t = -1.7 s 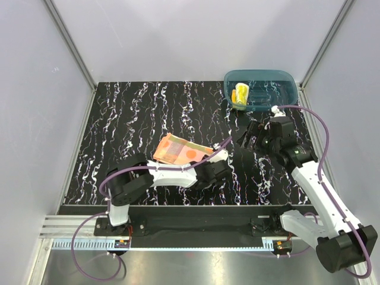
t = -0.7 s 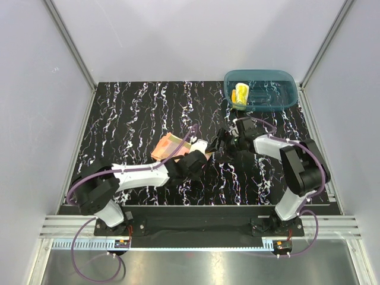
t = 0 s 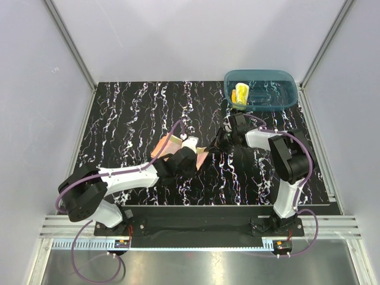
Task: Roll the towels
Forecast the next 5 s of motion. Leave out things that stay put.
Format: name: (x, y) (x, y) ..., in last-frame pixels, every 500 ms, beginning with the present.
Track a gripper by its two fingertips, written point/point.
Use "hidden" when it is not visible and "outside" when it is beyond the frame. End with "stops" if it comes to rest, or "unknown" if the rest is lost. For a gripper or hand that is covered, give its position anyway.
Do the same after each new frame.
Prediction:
robot's left gripper: (196, 169)/(196, 169) (200, 173)/(200, 173) (193, 171)/(193, 171) (185, 174)/(185, 174) (184, 172)/(184, 172) (184, 172)/(184, 172) (185, 170)/(185, 170) (186, 169)/(186, 169) (186, 169)/(186, 169) (173, 168)/(180, 165) (187, 159)/(195, 162)
robot's right gripper: (205, 151)/(205, 151) (210, 140)/(221, 145) (217, 132)/(229, 137) (206, 144)/(213, 145) (195, 159)/(195, 159) (195, 161)/(195, 161) (196, 157)/(196, 157) (194, 155)/(194, 155) (192, 157)/(192, 157) stops

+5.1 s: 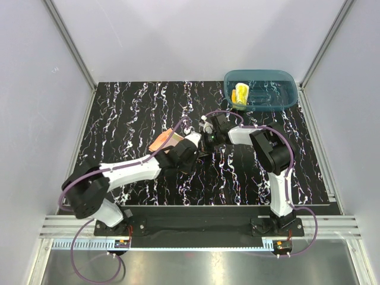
orange patterned towel: (176, 150) (176, 150) (176, 151) (176, 151) (176, 151) (176, 151) (176, 151) (176, 151) (178, 156) (181, 162) (184, 168)
robot's left gripper: (187, 163)/(195, 166) (185, 163)/(193, 167) (184, 169)/(192, 173) (184, 165)/(192, 170) (192, 163)/(203, 169) (189, 165)/(200, 172) (186, 165)/(196, 171) (188, 167)/(191, 169) (192, 169)/(194, 170) (198, 178)/(200, 179) (195, 185)/(196, 185)
robot's right gripper: (192, 157)/(192, 157) (192, 157)/(192, 157) (193, 157)/(193, 157) (193, 157)/(193, 157) (193, 157)/(193, 157) (193, 157)/(193, 157) (193, 157)/(193, 157) (193, 157)/(193, 157) (195, 158)/(195, 158) (201, 163)/(201, 163) (211, 154)/(213, 154)

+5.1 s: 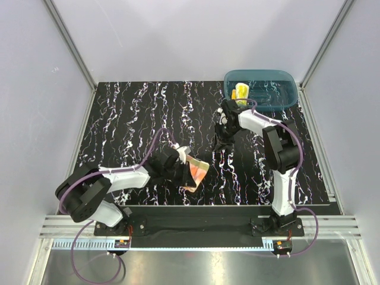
orange patterned towel: (185, 169) (182, 167) (177, 166) (177, 165) (176, 164) (177, 163) (178, 163) (177, 163) (176, 162) (175, 162) (181, 165)
robot's left gripper: (195, 185)/(196, 185) (190, 181)/(191, 180) (184, 181)/(184, 180) (183, 181)/(184, 180) (182, 180)/(183, 179) (170, 168)/(177, 167) (186, 176)/(191, 178) (184, 179)/(189, 181) (180, 177)/(189, 181) (182, 175)/(184, 176) (187, 182)/(189, 183)
robot's right gripper: (213, 150)/(217, 151) (210, 154)/(218, 156) (194, 168)/(203, 169) (188, 169)/(196, 170) (189, 170)/(191, 170) (192, 170)/(194, 170) (192, 170)/(194, 170) (192, 170)/(194, 170) (192, 169)/(193, 169) (191, 168)/(192, 168) (191, 165)/(200, 166)

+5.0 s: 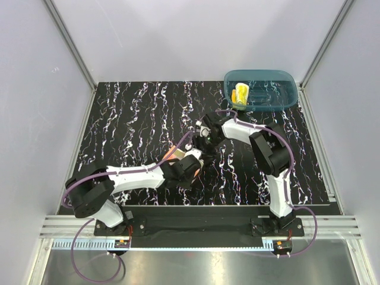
robot's left gripper: (188, 183)/(190, 183) (194, 185)/(195, 185) (191, 184)/(192, 183) (191, 183)/(192, 182) (188, 181)/(189, 180) (188, 181)/(189, 179) (177, 173)/(184, 171) (183, 173)/(193, 177) (186, 180)/(195, 184) (185, 181)/(194, 185) (187, 181)/(190, 182)
robot's right gripper: (192, 164)/(201, 165) (206, 159)/(217, 160) (202, 165)/(214, 167) (190, 171)/(198, 172) (190, 172)/(195, 174) (190, 172)/(191, 172) (191, 172)/(192, 172) (191, 173)/(192, 173) (192, 174)/(193, 174) (191, 174)/(192, 174) (189, 172)/(194, 173)

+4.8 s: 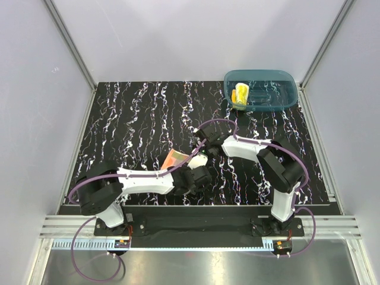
robot's left gripper: (184, 181)/(193, 185) (188, 180)/(191, 181) (186, 180)/(189, 181) (182, 178)/(184, 178) (182, 182)/(184, 182) (188, 181)/(190, 180) (189, 180)/(190, 179) (187, 180)/(189, 178) (177, 166)/(185, 165) (183, 178)/(192, 180) (186, 179)/(195, 182)
robot's right gripper: (191, 173)/(192, 173) (188, 171)/(195, 171) (190, 167)/(198, 168) (192, 164)/(201, 164) (209, 152)/(218, 153) (203, 164)/(211, 165) (192, 173)/(199, 175) (190, 172)/(192, 173) stops

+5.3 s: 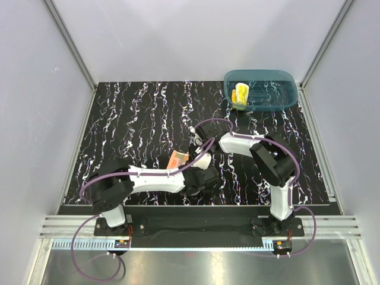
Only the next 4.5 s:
orange patterned towel: (180, 167) (177, 167) (178, 167) (180, 166) (183, 167) (192, 170) (192, 171) (188, 171) (184, 170) (180, 169)
robot's left gripper: (185, 178)/(194, 181) (180, 178)/(189, 182) (180, 180)/(184, 182) (178, 179)/(181, 180) (183, 177)/(187, 178) (190, 180)/(194, 180) (187, 181)/(190, 180) (185, 181)/(187, 179) (184, 181)/(185, 179) (170, 180)/(180, 176)
robot's right gripper: (188, 173)/(190, 173) (186, 173)/(188, 173) (185, 173)/(188, 173) (186, 167)/(195, 169) (192, 164)/(201, 166) (211, 151)/(224, 152) (209, 153)/(221, 156) (190, 172)/(200, 174) (186, 171)/(189, 172) (182, 171)/(186, 171)

